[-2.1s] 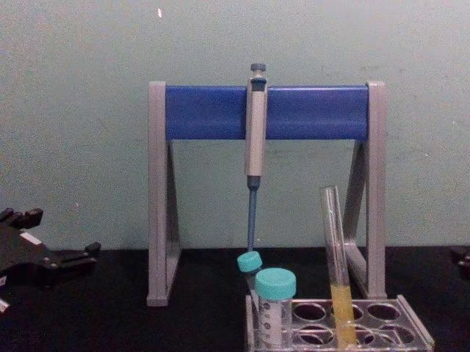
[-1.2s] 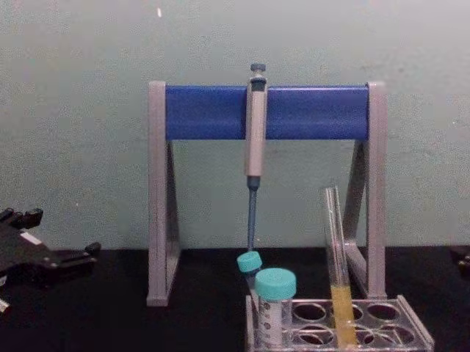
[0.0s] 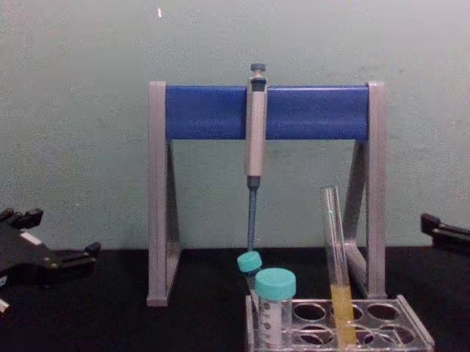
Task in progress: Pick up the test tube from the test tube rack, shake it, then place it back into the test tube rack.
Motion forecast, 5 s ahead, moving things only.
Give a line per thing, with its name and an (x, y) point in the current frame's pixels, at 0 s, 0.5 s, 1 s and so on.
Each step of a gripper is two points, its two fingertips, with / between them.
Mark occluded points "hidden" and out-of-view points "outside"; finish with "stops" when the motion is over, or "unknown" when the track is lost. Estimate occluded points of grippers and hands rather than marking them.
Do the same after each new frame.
robot's right gripper: (426, 220)/outside (370, 217)/(417, 188) (336, 229)/(380, 200) (316, 234)/(359, 208) (312, 230)/(354, 209) (310, 236)/(352, 217) (311, 237)/(353, 217) (310, 237)/(353, 217) (317, 233)/(344, 220) (328, 229)/(338, 224) (328, 229)/(338, 224)

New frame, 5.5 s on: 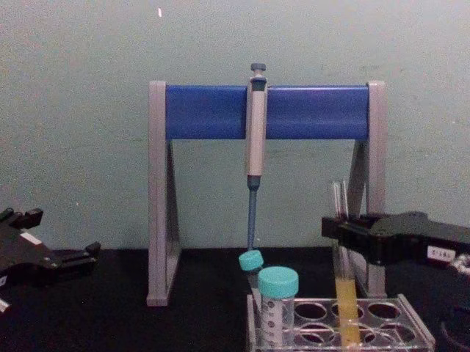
glass test tube with yellow liquid: (344, 266) (362, 220) (380, 175) (370, 184) (360, 193) (378, 199) (438, 202) (408, 175) (361, 171) (394, 194) (434, 196)
robot's right gripper: (328, 225)/(338, 220) (336, 177)/(346, 173) (370, 127)/(382, 123) (371, 132)/(383, 127) (339, 136)/(349, 131) (361, 154)/(369, 148) (421, 154)/(432, 148) (400, 128)/(412, 124) (355, 117)/(365, 115) (378, 140)/(386, 137) (422, 145)/(432, 140)

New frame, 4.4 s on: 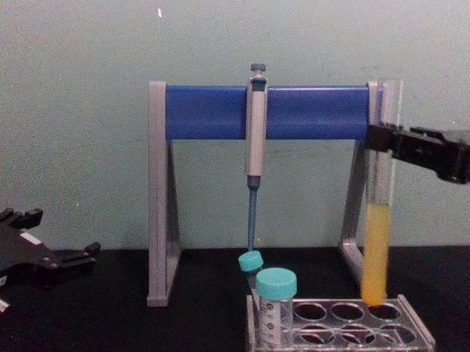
glass test tube with yellow liquid: (382, 193) (441, 199) (406, 183) (365, 176) (400, 195) (422, 186) (392, 176) (399, 178) (386, 192) (366, 207) (346, 222)
robot's right gripper: (369, 132)/(377, 129) (422, 146)/(432, 141) (392, 136)/(403, 131) (344, 117)/(353, 115) (393, 141)/(401, 138) (414, 146)/(425, 141) (375, 123)/(386, 119) (386, 128)/(395, 125) (365, 128)/(375, 124) (338, 150)/(348, 146) (333, 173)/(342, 168)

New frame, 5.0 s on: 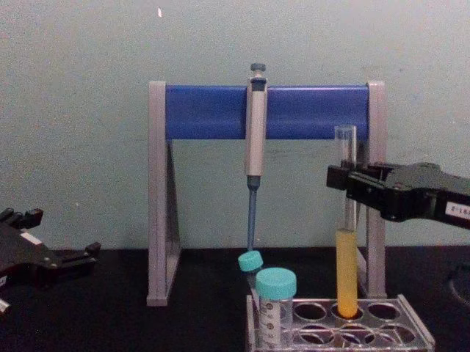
glass test tube with yellow liquid: (346, 222) (343, 237) (340, 252) (338, 264) (338, 269) stops
robot's right gripper: (333, 173)/(342, 168) (328, 194)/(337, 189) (325, 210)/(334, 204) (322, 223)/(331, 217) (319, 231)/(328, 225) (320, 233)/(329, 227) (320, 233)/(329, 227) (320, 232)/(329, 226) (310, 237)/(334, 221) (304, 242)/(342, 218) (308, 232)/(347, 207)

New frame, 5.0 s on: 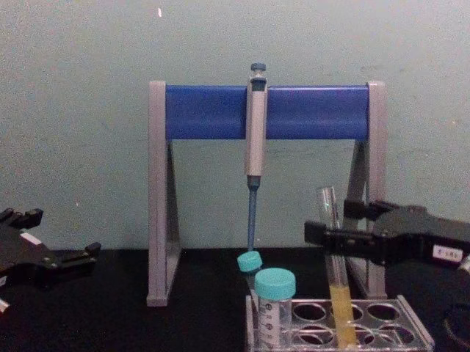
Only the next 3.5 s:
robot's right gripper: (308, 232)/(347, 207) (343, 159)/(392, 138) (402, 209)/(459, 193) (413, 262)/(469, 249) stops

